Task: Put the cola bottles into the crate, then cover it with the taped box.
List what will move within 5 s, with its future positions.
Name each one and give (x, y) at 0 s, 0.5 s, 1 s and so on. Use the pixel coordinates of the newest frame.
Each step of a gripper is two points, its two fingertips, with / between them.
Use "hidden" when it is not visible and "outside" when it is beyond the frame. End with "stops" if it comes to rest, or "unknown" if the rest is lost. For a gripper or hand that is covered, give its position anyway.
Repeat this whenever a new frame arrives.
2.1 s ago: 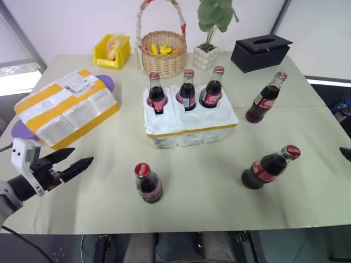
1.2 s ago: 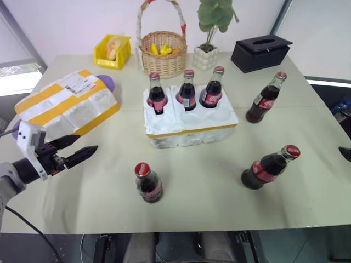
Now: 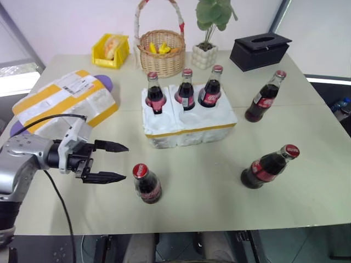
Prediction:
glass cola bottle: (148, 184) (148, 184) (148, 184) (148, 184) (148, 180) (139, 158) (124, 125) (125, 108) (129, 92) (148, 80) (154, 93)
left gripper: (129, 150)/(126, 177) (137, 161)/(129, 193) (142, 164)/(134, 198) (151, 167)/(143, 201) (159, 170)/(152, 198) (149, 152)/(147, 174) (132, 121)/(135, 140) (133, 104)/(137, 124) (137, 90)/(142, 111) (156, 79)/(161, 99) (161, 89)/(165, 107)
right gripper: outside outside outside outside outside outside outside outside (307, 95)/(324, 130) (296, 98)/(316, 138) (293, 94)/(309, 130)

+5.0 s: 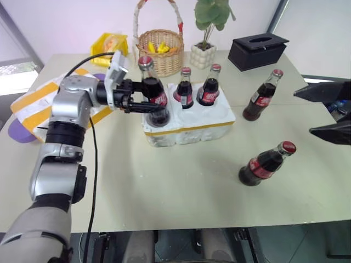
glass cola bottle: (154, 93) (155, 107) (155, 111) stops
glass cola bottle: (266, 165) (266, 165) (266, 165) (266, 165) (266, 165) (266, 165) (266, 165) (266, 165) (266, 164) (264, 152) (263, 116)
left gripper: (161, 89)/(165, 107) (166, 99)/(170, 121) (161, 100)/(165, 120) (143, 83)/(145, 106) (130, 69)/(127, 95) (154, 77)/(143, 104) (173, 102)/(160, 130) (176, 105)/(164, 133) (173, 106)/(163, 134) (170, 105)/(160, 133) (160, 101)/(154, 129)
right gripper: (293, 94)/(309, 130) (293, 90)/(304, 123) (288, 93)/(295, 123) (290, 92)/(296, 122) (299, 90)/(303, 120) (334, 91)/(327, 117) (331, 156)/(315, 174) (291, 162)/(270, 175) (271, 159)/(253, 172) (265, 147)/(246, 158) (261, 114)/(241, 127)

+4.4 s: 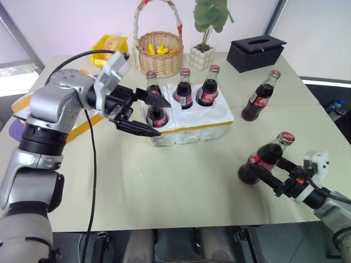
glass cola bottle: (264, 159) (263, 123) (262, 86) (219, 80) (190, 94) (188, 105) stops
white foam box with yellow tape: (64, 110) (64, 110) (64, 110) (64, 110) (64, 110) (64, 110) (64, 110) (64, 110) (64, 110) (55, 111) (55, 111)
left gripper: (172, 106)/(161, 134) (162, 102)/(155, 130) (152, 97)/(149, 125) (149, 94)/(149, 123) (150, 91)/(151, 121) (157, 87)/(158, 117) (165, 83)/(166, 114) (169, 83)/(170, 113) (167, 84)/(168, 115) stops
right gripper: (265, 153)/(247, 164) (262, 121)/(242, 133) (258, 88)/(237, 102) (218, 84)/(201, 97) (188, 98)/(179, 109) (188, 101)/(177, 116) (253, 99)/(234, 114) (292, 105)/(268, 107) (282, 99)/(259, 102) (269, 94)/(249, 98) (261, 89)/(244, 94)

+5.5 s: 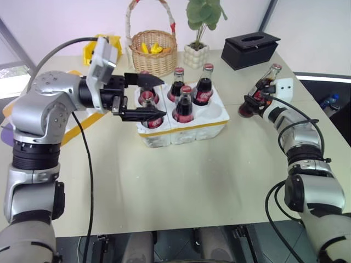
glass cola bottle: (259, 93) (264, 78) (253, 71) (233, 83) (217, 93) (215, 98) (213, 103) stops
left gripper: (165, 82)/(167, 113) (165, 84)/(167, 114) (165, 84)/(166, 114) (165, 84)/(166, 114) (165, 84)/(166, 114) (151, 81)/(156, 111) (138, 78)/(146, 107) (71, 88)/(92, 108) (22, 127)/(44, 149) (4, 150)/(16, 171) (2, 141)/(16, 163)
right gripper: (260, 90)/(245, 96) (262, 80)/(246, 87) (251, 76)/(233, 83) (232, 87)/(216, 96) (216, 96)/(202, 107) (230, 94)/(214, 110) (245, 91)/(227, 112) (256, 98)/(252, 135) (251, 99)/(247, 134) (251, 96)/(246, 128) (252, 96)/(246, 127)

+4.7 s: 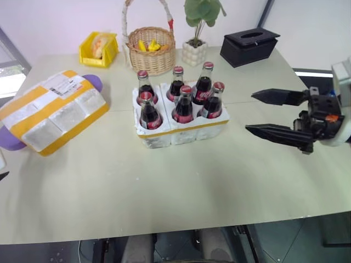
white foam box with yellow tape: (55, 111) (55, 111) (56, 110) (60, 108) (64, 100) (76, 74) (130, 36) (167, 51) (179, 53) (198, 56) (201, 60)
left gripper: (0, 150)/(9, 172) (4, 136)/(20, 157) (12, 125)/(30, 146) (25, 120)/(37, 137) (31, 110)/(38, 123) (37, 81)/(44, 94) (75, 28)/(79, 44) (107, 32)/(108, 48) (118, 35)/(119, 51) (132, 39)/(133, 55) (136, 45)/(137, 61)
right gripper: (251, 96)/(245, 127) (252, 97)/(247, 128) (255, 95)/(250, 127) (259, 94)/(252, 126) (261, 97)/(252, 128) (264, 99)/(254, 129) (268, 104)/(257, 132) (270, 106)/(258, 131) (271, 104)/(258, 129) (270, 103)/(257, 128) (267, 104)/(254, 128)

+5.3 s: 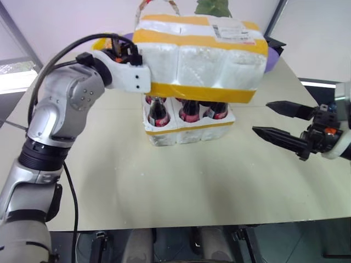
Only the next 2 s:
white foam box with yellow tape: (199, 58) (195, 62) (195, 78) (188, 88) (184, 91)
left gripper: (136, 42)/(137, 58) (134, 45)/(135, 61) (132, 43)/(135, 76) (116, 75)/(115, 105) (105, 88)/(108, 114)

